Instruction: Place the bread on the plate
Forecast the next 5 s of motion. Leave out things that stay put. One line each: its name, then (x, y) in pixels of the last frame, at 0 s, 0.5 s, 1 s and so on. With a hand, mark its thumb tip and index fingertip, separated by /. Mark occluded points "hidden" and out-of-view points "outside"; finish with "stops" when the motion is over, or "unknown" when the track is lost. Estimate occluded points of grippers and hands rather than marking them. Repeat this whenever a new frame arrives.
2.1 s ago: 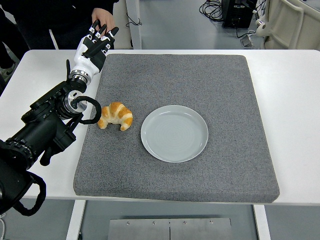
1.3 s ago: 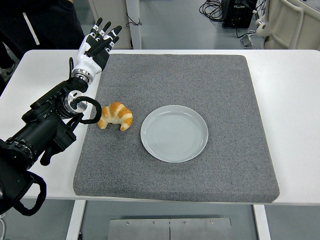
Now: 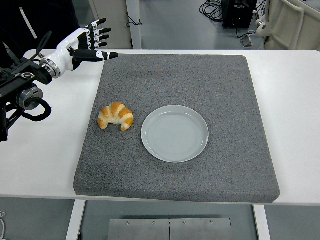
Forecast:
croissant: (115, 116) (115, 116) (115, 116) (115, 116) (115, 116) (115, 116) (115, 116) (116, 114) (118, 103) (122, 69) (136, 52)
white and black robot hand: (118, 55)/(106, 20) (112, 75)/(112, 31) (112, 106)/(125, 62) (107, 118)/(125, 77) (111, 123)/(129, 82) (115, 127)/(131, 88) (121, 126)/(135, 95) (121, 123)/(135, 101) (122, 111)/(134, 97) (127, 77)/(139, 62) (141, 62)/(155, 44)

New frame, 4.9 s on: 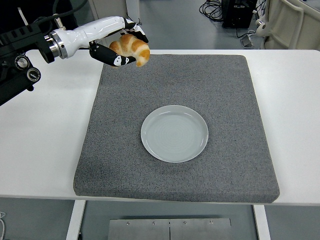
croissant: (130, 50) (160, 60) (175, 77) (178, 103) (173, 123) (167, 129) (171, 130) (173, 131) stops
white and black robot hand: (135, 59)/(147, 42) (165, 70)/(180, 53) (178, 87)/(195, 72) (182, 111)/(198, 99) (177, 130)/(192, 120) (171, 135)/(185, 126) (175, 137)/(189, 127) (176, 140)/(193, 124) (173, 143)/(200, 113) (176, 135)/(201, 93) (184, 91)/(190, 37)

